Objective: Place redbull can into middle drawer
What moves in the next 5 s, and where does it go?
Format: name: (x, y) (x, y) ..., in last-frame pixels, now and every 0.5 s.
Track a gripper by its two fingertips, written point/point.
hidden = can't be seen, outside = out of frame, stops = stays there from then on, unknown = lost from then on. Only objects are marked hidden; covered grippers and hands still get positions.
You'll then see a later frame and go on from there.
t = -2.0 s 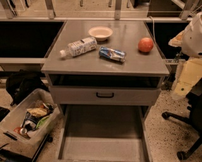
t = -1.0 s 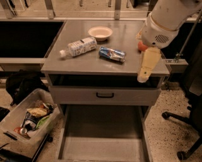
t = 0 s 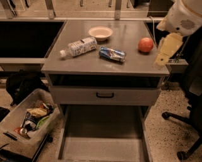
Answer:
robot gripper: (157, 68)/(157, 59) (157, 64)/(155, 56) (152, 62)/(150, 54) (135, 55)/(134, 47) (119, 48)/(117, 40) (116, 54)/(115, 44) (108, 72)/(109, 53) stops

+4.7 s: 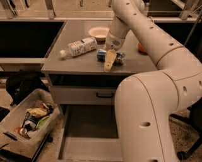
blue and silver Red Bull can: (111, 57) (111, 56) (112, 56) (113, 56) (116, 54) (125, 48) (130, 49) (137, 50) (175, 53) hidden hidden
robot gripper: (107, 71)/(108, 53) (107, 71)/(108, 53) (106, 67)/(107, 53) (105, 62)/(106, 53) (108, 60)/(110, 51) (116, 54)/(118, 45) (119, 55)/(122, 46) (125, 56)/(128, 46) (157, 59)/(160, 47) outside outside

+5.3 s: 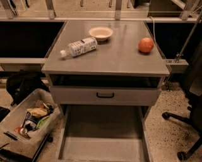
blue and silver Red Bull can: hidden hidden (193, 140) (189, 152) (184, 151) (167, 150) (150, 148) (127, 145) (118, 147) (122, 145) (128, 138)
robot gripper: outside outside (173, 139)/(181, 120) (170, 150)/(178, 131) (167, 148)/(175, 131) (150, 148)/(158, 132) (134, 148)/(141, 133) (114, 145)/(121, 132) (107, 149)/(114, 135) (111, 145)/(117, 134) (118, 138)/(124, 128)

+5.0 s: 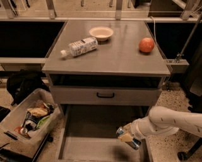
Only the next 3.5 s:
blue and silver Red Bull can: (128, 138) (128, 139) (126, 141) (125, 147) (125, 149) (124, 149) (124, 150) (123, 148)
robot gripper: (118, 138)/(124, 128) (118, 139)/(124, 129) (117, 142)/(122, 132) (116, 147)/(122, 138) (116, 149)/(122, 140) (116, 149)/(121, 140) (115, 152)/(121, 140) (116, 156)/(120, 138)

